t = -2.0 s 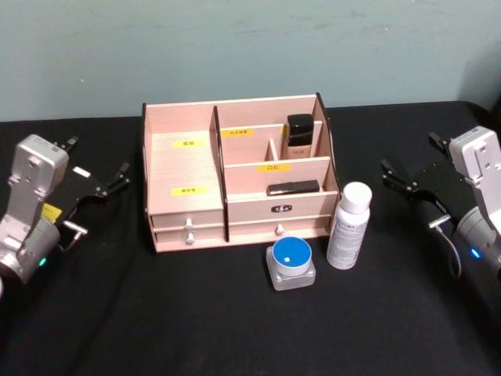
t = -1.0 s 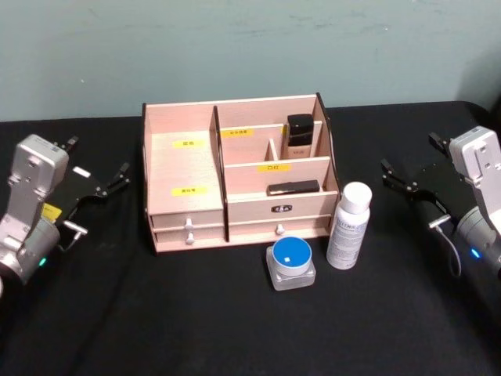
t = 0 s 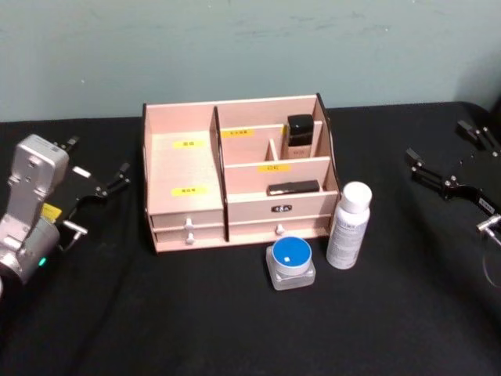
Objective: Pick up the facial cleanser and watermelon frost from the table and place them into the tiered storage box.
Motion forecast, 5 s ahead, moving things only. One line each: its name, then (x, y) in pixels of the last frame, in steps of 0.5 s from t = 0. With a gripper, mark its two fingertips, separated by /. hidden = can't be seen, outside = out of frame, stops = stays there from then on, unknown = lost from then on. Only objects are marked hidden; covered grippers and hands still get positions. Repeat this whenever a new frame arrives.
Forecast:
white bottle: (348, 226) (348, 226) (348, 226) (348, 226) (348, 226) (348, 226) (348, 226) (348, 226) (347, 225) (324, 203) (286, 167)
robot's right gripper: (411, 156)/(460, 128) (398, 209)/(441, 179) (376, 236)/(414, 207) (358, 239)/(393, 210) (343, 230)/(376, 201) (331, 229)/(364, 199) (333, 227)/(363, 199) (339, 221)/(358, 203) (339, 221)/(359, 203) (324, 209)/(343, 188) (275, 166)/(294, 139)

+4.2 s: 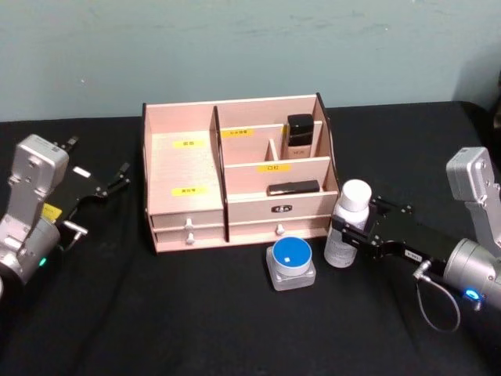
white bottle: (347, 224) (309, 188) (271, 153) (244, 124) (252, 110) (254, 114) (253, 130) (251, 143) (247, 142) (243, 139) (243, 139)
robot's right gripper: (337, 219)/(356, 201) (306, 193)/(325, 169) (253, 150)/(272, 124) (230, 122)/(249, 99) (241, 106)/(261, 85) (242, 109)/(262, 90) (240, 125)/(259, 107) (240, 143)/(258, 125) (237, 145)/(262, 120) (242, 131)/(274, 100) (276, 181)/(308, 146)

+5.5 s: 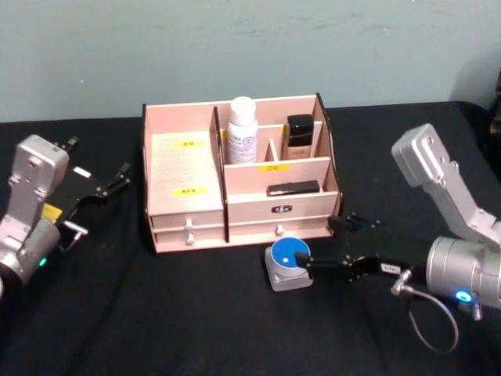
clear jar with blue lid: (290, 264) (290, 264) (290, 264) (290, 264) (290, 264) (290, 264) (290, 264) (284, 259) (274, 251) (223, 227) (184, 200)
robot's right gripper: (300, 257)/(332, 222) (298, 281)/(328, 243) (282, 279)/(311, 241) (281, 274)/(310, 236) (280, 273)/(309, 235) (279, 274)/(307, 237) (281, 269)/(303, 241) (282, 268)/(302, 241) (273, 260)/(293, 231) (217, 234)/(236, 200) (174, 207)/(194, 174)

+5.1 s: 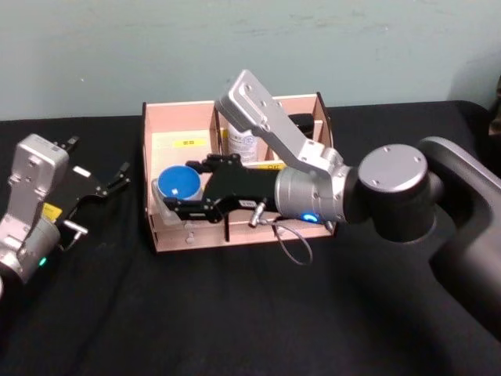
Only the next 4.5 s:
clear jar with blue lid: (178, 194) (175, 170) (178, 169) (181, 169) stops
robot's right gripper: (171, 200)/(191, 168) (167, 175)/(188, 146) (174, 168)/(195, 141) (176, 169)/(197, 142) (172, 175)/(202, 138) (175, 145)/(208, 103) (233, 98)/(275, 56) (346, 84)/(398, 55) (376, 122)/(425, 99) (375, 126)/(424, 104)

